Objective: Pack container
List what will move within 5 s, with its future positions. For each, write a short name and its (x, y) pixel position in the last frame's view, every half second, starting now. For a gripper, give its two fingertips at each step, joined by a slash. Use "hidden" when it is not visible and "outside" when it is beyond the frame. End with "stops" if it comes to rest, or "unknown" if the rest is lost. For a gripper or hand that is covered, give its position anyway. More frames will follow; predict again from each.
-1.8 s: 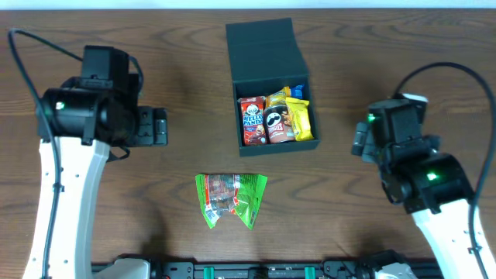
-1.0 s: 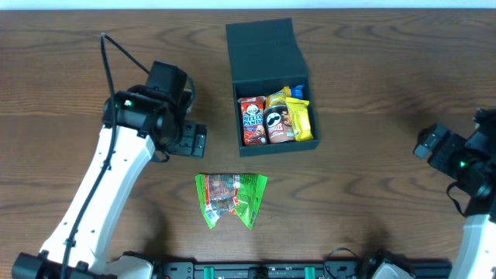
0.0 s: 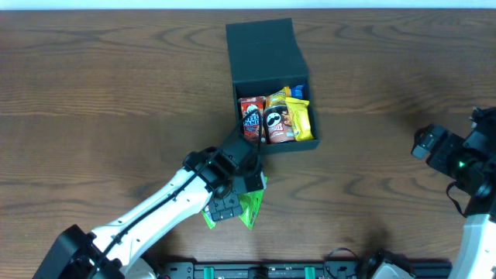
green snack bag: (231, 197) (232, 198) (236, 195) (240, 189) (245, 183) (250, 177) (258, 133) (267, 90) (267, 99) (267, 107) (268, 113)
robot's left gripper: (221, 173)/(229, 209) (220, 179)/(228, 213) (227, 177)/(235, 211) (233, 184)/(238, 202) (234, 195)/(239, 205) (241, 178)/(246, 181) (250, 143)/(254, 144) (253, 99)/(261, 98) (251, 96)/(269, 94) (261, 115)/(262, 116) (262, 116)/(263, 116)

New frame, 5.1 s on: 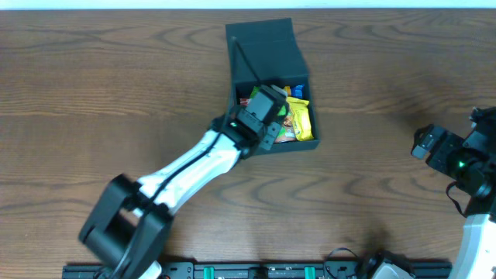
robot's left gripper: (264, 122)/(264, 122) (264, 106)/(264, 106) (255, 136)/(255, 136) (255, 138)/(256, 138) (244, 133)/(245, 133) (245, 123)/(246, 123) (257, 128)/(257, 129) (268, 125)/(269, 125) (273, 93)/(273, 94) (278, 103)/(279, 103) (285, 115)/(286, 116)

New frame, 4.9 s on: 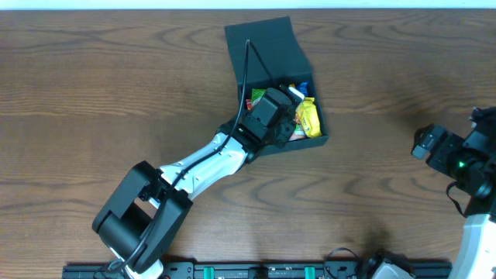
robot's left gripper: (285, 117)/(286, 117) (295, 97)/(295, 98) (291, 101)/(291, 101) (288, 82)/(288, 82) (266, 82)/(267, 82) (270, 95)/(271, 95) (275, 91)/(275, 92) (275, 104)/(276, 105) (279, 113)/(280, 114) (255, 131)/(256, 131) (244, 132)/(244, 132)

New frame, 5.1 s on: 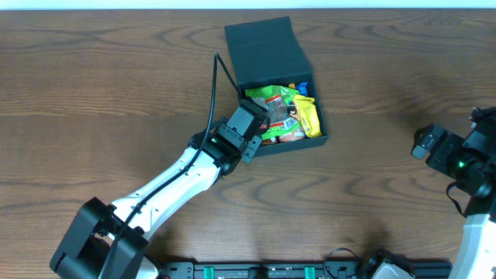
robot's left gripper: (242, 131)/(243, 131) (243, 131)/(244, 131) (258, 131)/(259, 131) (261, 134)/(261, 135) (270, 133)/(271, 133) (252, 116)/(253, 117) (151, 109)/(191, 114) (108, 122)/(153, 120) (111, 135)/(155, 134) stops
robot's right gripper: (419, 132)/(459, 152) (419, 132)/(459, 152) (419, 132)/(459, 152) (419, 132)/(459, 152) (419, 132)/(459, 152) (419, 132)/(459, 152) (419, 132)/(459, 152) (419, 132)/(459, 152) (405, 132)/(437, 157) (365, 93)/(400, 106) (312, 93)/(347, 80)

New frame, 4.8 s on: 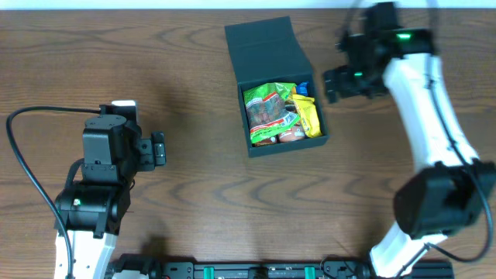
green snack bag: (270, 111) (270, 111) (270, 111) (269, 119) (269, 133) (269, 155) (257, 157) stops
black box with hinged lid: (276, 88) (276, 88) (276, 88) (276, 95) (278, 109) (284, 133) (278, 137) stops
red Hello Panda carton: (261, 122) (261, 122) (261, 122) (260, 130) (259, 144) (257, 168) (247, 170) stops
small Pringles can: (288, 123) (288, 123) (288, 123) (288, 133) (287, 149) (286, 177) (274, 182) stops
yellow snack packet: (308, 116) (308, 116) (308, 116) (307, 126) (308, 143) (308, 173) (295, 181) stops
orange-yellow snack packet: (285, 95) (285, 95) (285, 95) (286, 103) (289, 117) (295, 141) (286, 150) (286, 150) hidden hidden hidden
blue snack packet: (302, 90) (302, 90) (302, 90) (303, 99) (305, 115) (311, 141) hidden (305, 153) hidden hidden hidden
robot's right gripper: (326, 95)/(364, 86) (314, 83)/(341, 76) (309, 89)/(322, 85) (317, 102)/(317, 102) (317, 120)/(317, 120) (325, 146)/(325, 146) (309, 154)/(321, 159) (310, 160)/(322, 163) (279, 142)/(279, 142) (275, 147)/(275, 147) (284, 129)/(284, 129)

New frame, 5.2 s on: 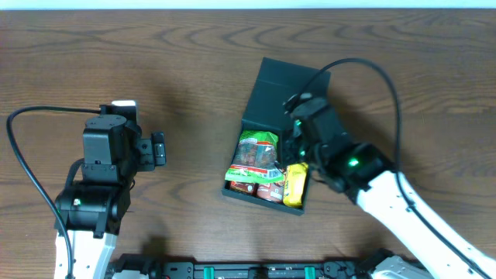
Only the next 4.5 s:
robot's right gripper: (279, 138)/(279, 138) (266, 169)/(266, 169) (256, 166)/(256, 166) (238, 170)/(238, 170) (237, 173)/(237, 173) (288, 143)/(288, 143) (349, 136)/(349, 136) (339, 155)/(339, 155) (330, 146)/(330, 146) (308, 121)/(308, 121)

